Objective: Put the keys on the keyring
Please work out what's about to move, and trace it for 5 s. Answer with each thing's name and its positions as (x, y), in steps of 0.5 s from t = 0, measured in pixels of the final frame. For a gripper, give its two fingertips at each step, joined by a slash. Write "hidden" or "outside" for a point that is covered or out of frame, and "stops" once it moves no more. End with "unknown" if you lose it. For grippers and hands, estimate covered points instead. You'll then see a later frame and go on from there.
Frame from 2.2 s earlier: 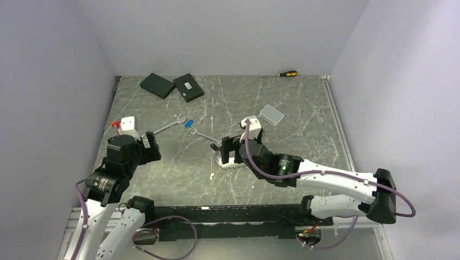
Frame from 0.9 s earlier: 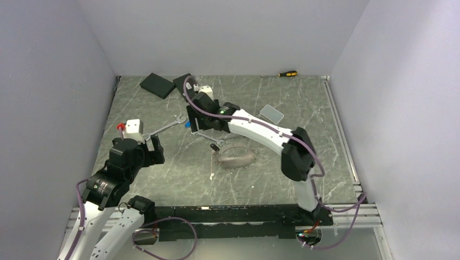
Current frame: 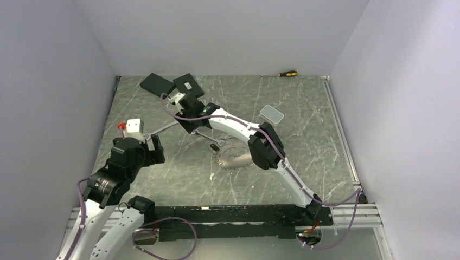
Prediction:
blue-tagged key: hidden hidden hidden hidden hidden (200, 140) (206, 145) (212, 153) (219, 160) (222, 164) (221, 168)
robot's left gripper: (138, 150)/(161, 148) (138, 150)/(161, 148) (138, 150)/(162, 148) (138, 150)/(162, 148) (139, 149)/(163, 148) (147, 149)/(169, 151) (169, 147)/(186, 159) (191, 137)/(200, 156) (210, 143)/(211, 158) (220, 153)/(219, 164) (223, 162)/(223, 162)
robot's right gripper: (187, 129)/(194, 122) (186, 130)/(190, 125) (189, 128)/(189, 128) (192, 126)/(192, 126) (194, 129)/(194, 129) (202, 136)/(202, 136) (212, 145)/(212, 145) (222, 155)/(222, 155) (225, 162)/(225, 162) stops

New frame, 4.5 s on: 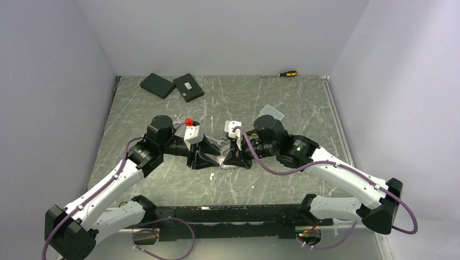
robot's left gripper: (220, 154)/(219, 164) (223, 162)/(223, 162) (223, 160)/(223, 160) (224, 159)/(224, 159) (224, 158)/(224, 158) (224, 158)/(224, 158) (224, 159)/(224, 159) (224, 158)/(224, 158) (224, 161)/(224, 161) (224, 160)/(224, 160) (224, 156)/(224, 156)
robot's right gripper: (224, 162)/(224, 162) (224, 162)/(224, 162) (226, 164)/(227, 157) (232, 158)/(233, 153) (227, 161)/(227, 159) (226, 162)/(226, 160) (224, 159)/(224, 158) (225, 163)/(226, 155) stops

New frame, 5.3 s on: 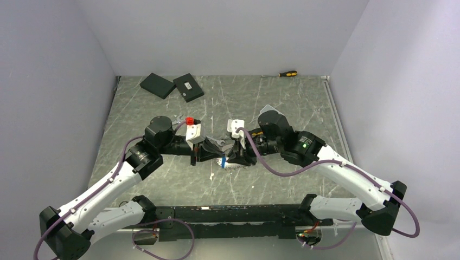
blue-tagged key: (224, 162) (224, 161) (224, 156) (222, 155) (223, 157) (225, 157) (225, 158) (225, 158) (225, 158) (223, 159) (209, 169)
robot's left gripper: (224, 155)/(224, 155) (224, 154)/(224, 154) (225, 153)/(225, 154) (223, 148)/(224, 158) (220, 150)/(221, 155) (224, 151)/(224, 154) (225, 152)/(225, 153) (224, 153)/(224, 156) (224, 153)/(224, 155) (224, 153)/(224, 153) (209, 164)/(209, 164)
robot's right gripper: (227, 161)/(228, 156) (225, 154)/(226, 151) (225, 153)/(225, 153) (226, 153)/(226, 153) (227, 153)/(227, 153) (227, 154)/(227, 154) (227, 154)/(227, 154) (227, 153)/(227, 153) (227, 153)/(227, 153) (227, 155)/(227, 151) (232, 156)/(239, 141)

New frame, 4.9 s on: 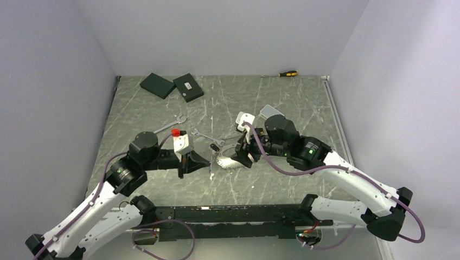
blue-tagged key: (210, 168) (199, 175) stops
black key fob: (214, 147) (214, 147) hidden hidden hidden hidden hidden hidden (214, 157) stops
robot's left gripper: (210, 163)/(210, 163) (199, 170)/(199, 170) stops
robot's right gripper: (231, 156)/(238, 141) (233, 164)/(241, 153) (230, 169)/(232, 159) (226, 170)/(226, 162) (228, 171)/(228, 166) (227, 168)/(227, 167) (227, 166)/(227, 166) (225, 168)/(226, 166) (222, 168)/(228, 158) (219, 178)/(227, 174) (230, 175)/(239, 173)

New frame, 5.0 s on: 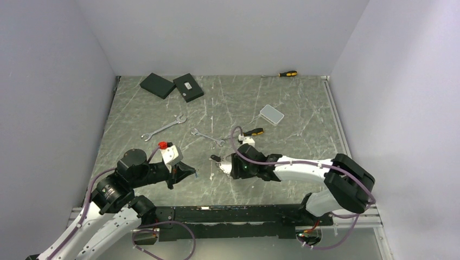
blue-tagged key: (197, 174) (197, 174) (197, 174) (197, 174) (197, 174) (197, 174) (197, 174) (197, 174) (198, 173) (205, 163) (216, 156)
large metal keyring: (238, 164) (247, 157) (247, 157) (247, 157) (248, 157) (250, 157) (250, 157) (249, 156) (245, 153) (245, 153) (241, 169)
black key fob: (215, 158) (221, 159) (221, 159) (221, 159) (222, 159) (224, 160) (224, 160) (225, 160) (232, 157) (235, 168) (250, 183)
robot's left gripper: (195, 170)/(195, 170) (195, 170)/(195, 170) (195, 170)/(195, 170) (196, 170)/(196, 170) (196, 170)/(196, 170) (196, 170)/(196, 170) (196, 170)/(196, 170) (196, 170)/(196, 170) (196, 170)/(196, 170) (205, 156)/(205, 156) (216, 152)/(216, 152)
robot's right gripper: (232, 173)/(241, 172) (250, 159)/(262, 158) (244, 166)/(253, 167) (241, 169)/(247, 171) (249, 168)/(250, 168) (250, 164)/(260, 163) (252, 168)/(258, 168) (252, 166)/(252, 166) (252, 153)/(252, 153) (250, 146)/(250, 146) (242, 154)/(242, 154)

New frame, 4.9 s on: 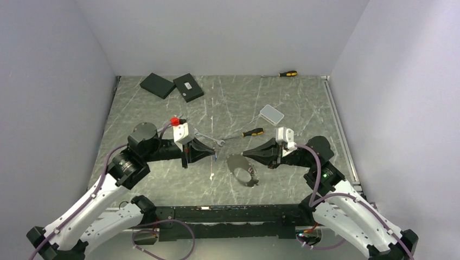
blue-tagged key: (216, 155) (217, 162) (199, 173) (197, 173) (195, 174) stops
large metal keyring: (242, 169) (234, 164) (223, 159) (224, 165) (225, 172) (226, 177) (226, 177) (226, 177) (225, 175) stops
black key fob: (252, 183) (233, 186) (219, 176) (225, 180) (231, 184) (236, 187) stops
robot's left gripper: (215, 152)/(215, 152) (216, 157)/(216, 157) (199, 168)/(199, 168) (195, 170)/(195, 170) (193, 169)/(193, 169) stops
robot's right gripper: (243, 152)/(243, 152) (235, 160)/(235, 160) (227, 154)/(227, 153) (217, 161)/(217, 160) (215, 178)/(215, 177) (217, 181)/(220, 167) (219, 180)/(221, 170) (213, 174)/(214, 165) (212, 172)/(213, 167) (211, 177)/(211, 172) (210, 173)/(211, 167)

